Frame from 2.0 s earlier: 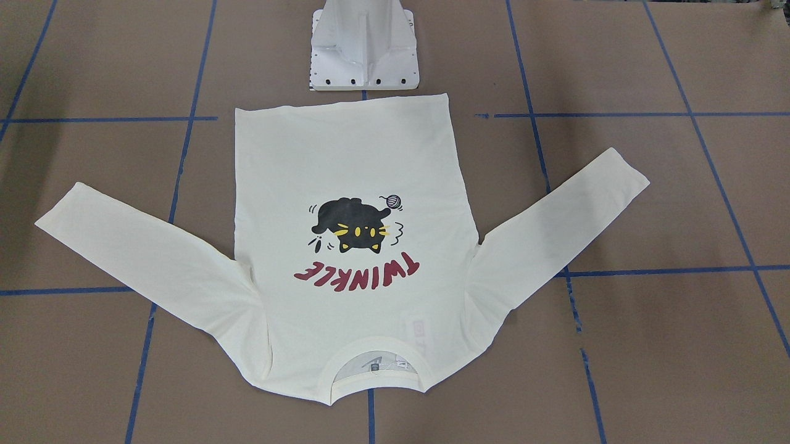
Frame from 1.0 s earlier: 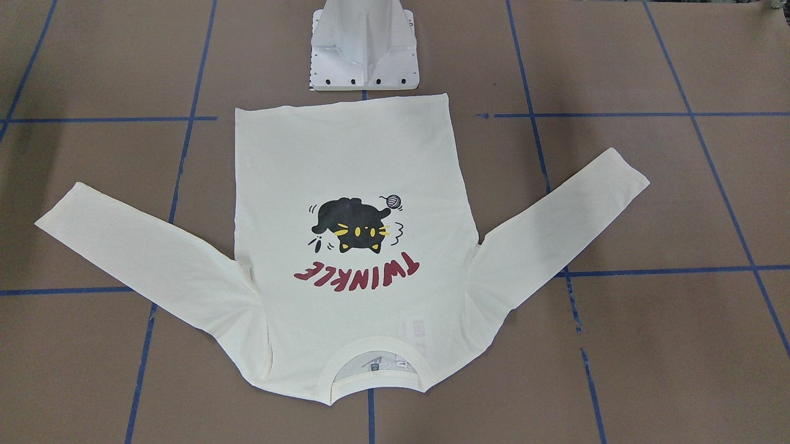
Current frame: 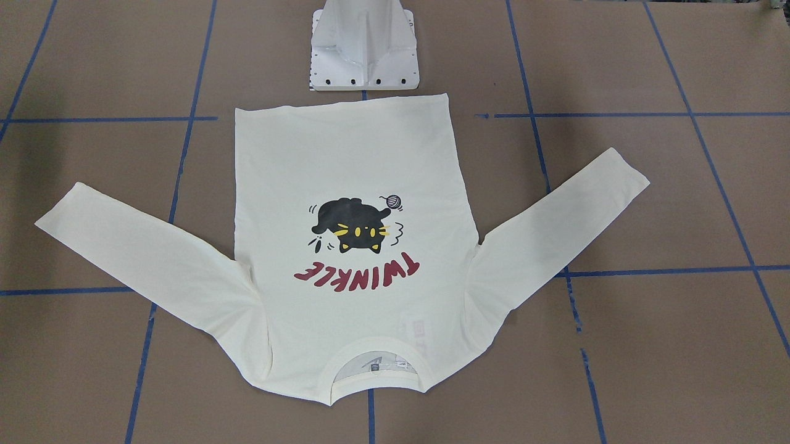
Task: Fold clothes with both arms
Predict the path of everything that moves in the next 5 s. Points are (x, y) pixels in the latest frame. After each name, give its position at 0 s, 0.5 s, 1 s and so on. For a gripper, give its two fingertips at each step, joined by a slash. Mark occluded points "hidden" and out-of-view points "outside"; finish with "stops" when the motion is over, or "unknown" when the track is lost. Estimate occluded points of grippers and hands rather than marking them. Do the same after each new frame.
robot's right gripper: outside outside outside (38, 231)/outside (59, 215)/(29, 218) (57, 219)/(29, 221) (58, 224)/(31, 226) (59, 229)/(32, 231) (57, 224)/(31, 225) stops

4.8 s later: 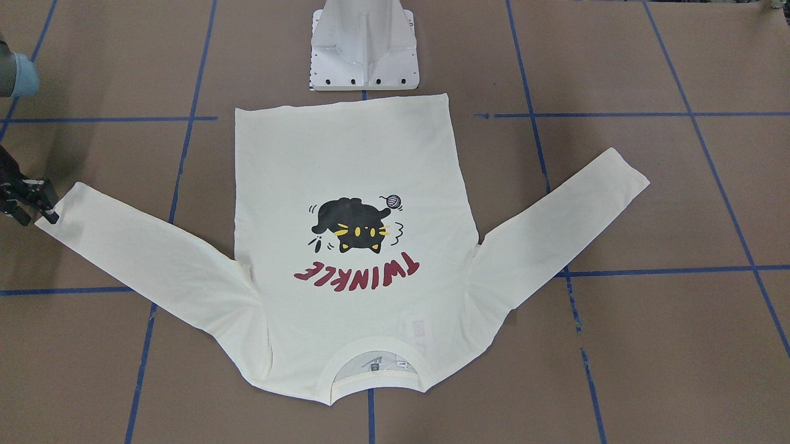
cream long-sleeved cat shirt: (354, 249) (354, 249) (354, 249) (355, 249) (358, 249) (364, 250) (371, 250) (380, 250) stops
robot's right gripper: (56, 222)/(30, 224) (55, 224)/(32, 225) (52, 225)/(38, 226) (50, 224)/(50, 224) (66, 209)/(65, 209) (121, 226)/(120, 226) (227, 271)/(227, 271) (373, 279)/(372, 279) (456, 256)/(456, 256) (491, 240)/(486, 240) (523, 235)/(480, 235)

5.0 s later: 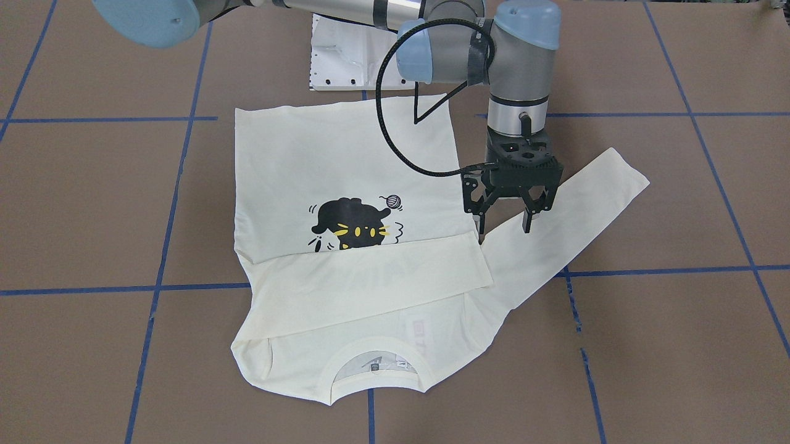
cream long-sleeved cat shirt: (384, 249) (384, 249) (384, 249) (384, 249) (384, 249) (384, 249) (384, 249) (383, 249) (380, 250) (374, 251) (367, 252)
robot's left gripper: outside outside (752, 191)/(705, 167) (682, 180)/(642, 160) (651, 167)/(615, 149) (632, 165)/(600, 148) (626, 165)/(601, 152) (613, 161)/(612, 160) (608, 174)/(607, 174) (576, 229)/(575, 229) (491, 254)/(489, 253)
robot's right gripper: (522, 236)/(477, 236) (443, 273)/(379, 273) (257, 295)/(189, 308) (92, 272)/(23, 293) (51, 246)/outside (47, 234)/outside (47, 233)/outside (47, 233)/outside (44, 235)/outside (7, 241)/outside outside

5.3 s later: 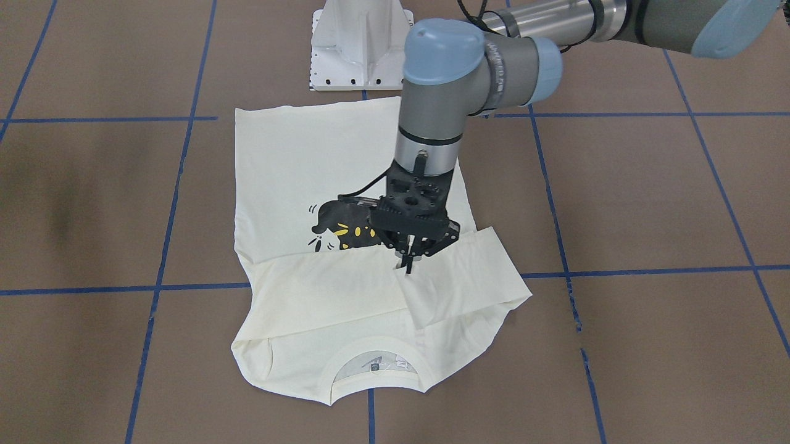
robot's left gripper: (415, 268)/(414, 268) (338, 269)/(337, 269) (309, 262)/(308, 262) (288, 248)/(287, 248) (275, 242)/(253, 232) (361, 258)/(315, 235) (492, 254)/(445, 231) (564, 234)/(515, 213) (578, 229)/(529, 208) stops
robot's right gripper: outside outside outside outside outside (41, 256)/outside (166, 260)/(104, 277) (279, 248)/(225, 258) (350, 258)/(307, 263) (337, 269)/(299, 275) (319, 274)/(283, 280)

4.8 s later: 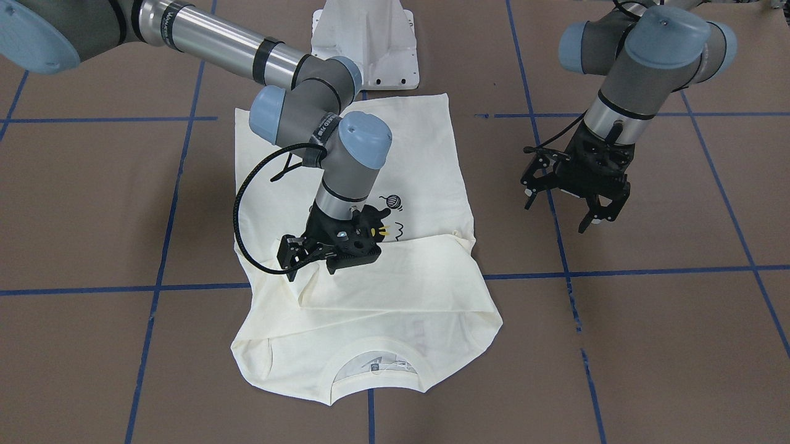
robot's right gripper: (326, 273)/(289, 279) (316, 274)/(282, 281) (307, 277)/(281, 283) (304, 280)/(301, 280) (325, 272)/(306, 275) (320, 271)/(303, 273) (322, 269)/(303, 271) (317, 269)/(299, 272) (307, 273)/(303, 274) (298, 280)/(298, 280) (306, 272)/(295, 274)

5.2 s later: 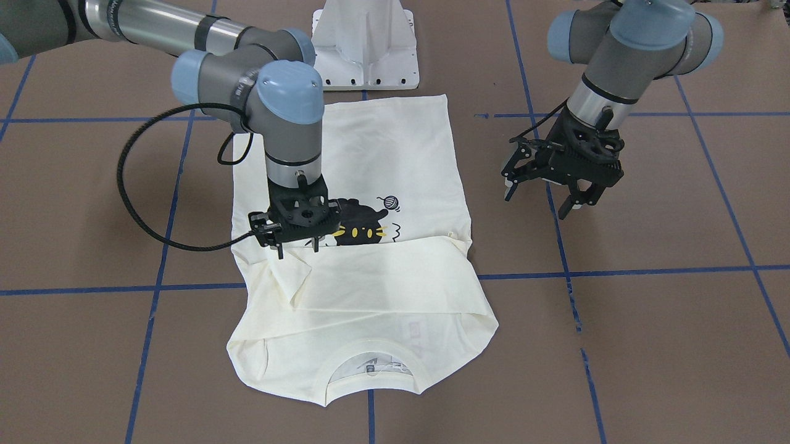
robot's left gripper: (559, 216)/(510, 199) (514, 172)/(468, 158) (474, 120)/(434, 110) (447, 92)/(421, 91) (455, 94)/(433, 98) (456, 98)/(437, 101) (456, 98)/(437, 102) (450, 96)/(436, 98) stops
robot's right gripper: (313, 251)/(282, 257) (290, 175)/(239, 179) (279, 123)/(238, 125) (274, 105)/(240, 105) stops

